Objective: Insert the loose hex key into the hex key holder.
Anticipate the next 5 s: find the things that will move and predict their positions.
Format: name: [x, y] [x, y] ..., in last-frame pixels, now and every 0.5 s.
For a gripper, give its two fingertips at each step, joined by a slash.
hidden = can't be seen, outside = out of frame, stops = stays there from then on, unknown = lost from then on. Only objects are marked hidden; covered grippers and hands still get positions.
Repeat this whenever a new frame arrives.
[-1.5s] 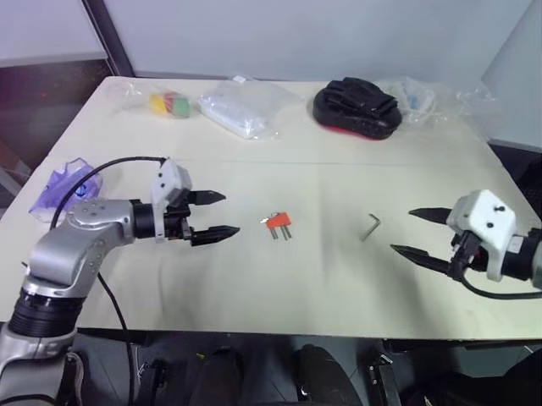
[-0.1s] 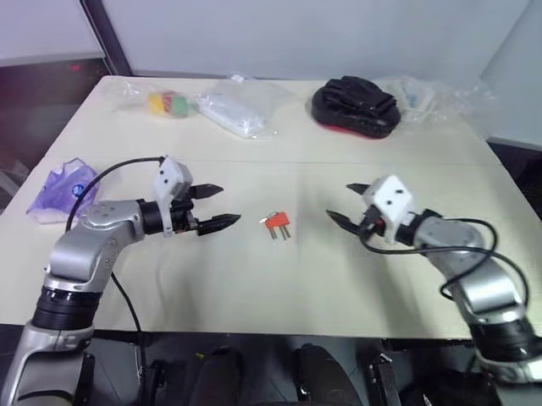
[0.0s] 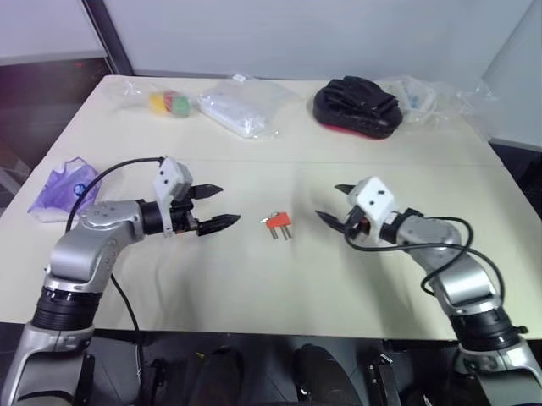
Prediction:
orange hex key holder: [277, 223] [277, 223] [276, 223] [272, 224] [267, 225] [263, 225] [262, 224] [274, 216] [290, 178] [276, 172] [275, 175]
left gripper: [224, 189]/[241, 217] [225, 189]/[243, 218] [226, 190]/[244, 219] [227, 190]/[245, 219] [228, 190]/[245, 220] [226, 189]/[245, 218] [226, 188]/[246, 217] [231, 185]/[251, 215] [259, 156]/[276, 184] [279, 146]/[291, 174] [279, 155]/[290, 182]
right gripper: [315, 211]/[334, 186] [299, 217]/[316, 192] [283, 224]/[298, 198] [279, 228]/[293, 203] [272, 234]/[285, 210] [267, 233]/[279, 209] [265, 230]/[272, 216] [279, 221]/[284, 209] [299, 186]/[298, 170] [289, 179]/[286, 162] [289, 184]/[285, 166]

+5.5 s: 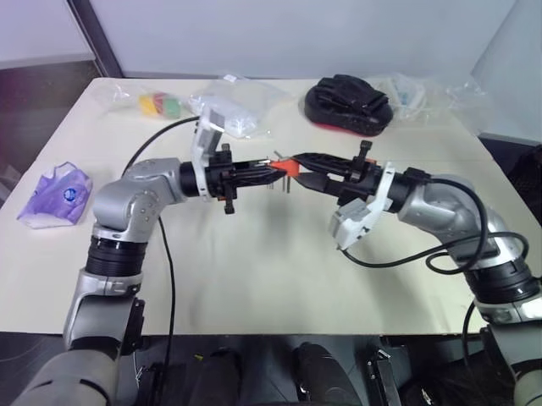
orange hex key holder: [283, 170] [285, 172] [281, 172] [274, 172] [273, 173] [272, 171] [274, 168] [282, 158] [279, 156] stops
metal hex key: hidden hidden hidden [365, 225] [365, 225] [364, 224] [352, 193] [303, 101] [290, 106] [287, 116] [287, 118]
left gripper: [279, 165]/[287, 173] [284, 166]/[292, 173] [278, 167]/[287, 173] [272, 168]/[279, 174] [270, 169]/[278, 175] [269, 168]/[277, 173] [271, 165]/[279, 170] [279, 155]/[287, 161] [275, 152]/[284, 157] stops
right gripper: [292, 176]/[291, 156] [290, 197]/[290, 153] [320, 209]/[334, 186] [357, 221]/[390, 219] [351, 222]/[384, 219] [362, 222]/[369, 220] [352, 187]/[358, 185] [302, 93]/[308, 89] [289, 99]/[295, 96] [285, 108]/[291, 105] [285, 111]/[291, 107]

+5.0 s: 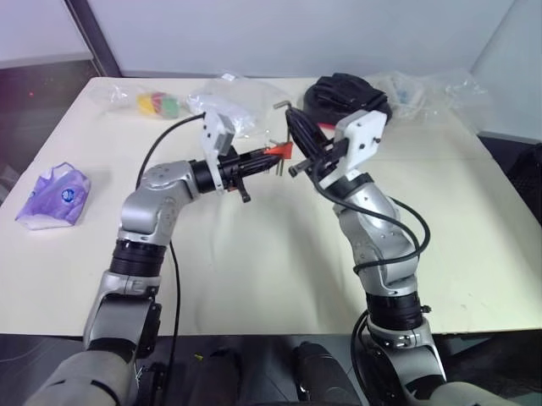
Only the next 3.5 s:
orange hex key holder: [278, 153] [279, 153] [279, 153] [279, 152] [287, 154] [300, 173] [297, 221] [292, 222]
metal hex key: [287, 118] [289, 119] [289, 121] [289, 124] [297, 148] [308, 174] [305, 222] [299, 222]
left gripper: [274, 151]/[282, 156] [276, 151]/[284, 156] [276, 151]/[284, 156] [276, 150]/[284, 156] [283, 152]/[291, 158] [297, 170]/[305, 174] [296, 216]/[302, 219] [286, 212]/[293, 214]
right gripper: [285, 111]/[291, 107] [288, 112]/[293, 108] [287, 114]/[293, 111] [287, 117]/[294, 113] [292, 142]/[328, 128] [331, 174]/[371, 160] [346, 195]/[388, 184] [341, 202]/[382, 187]

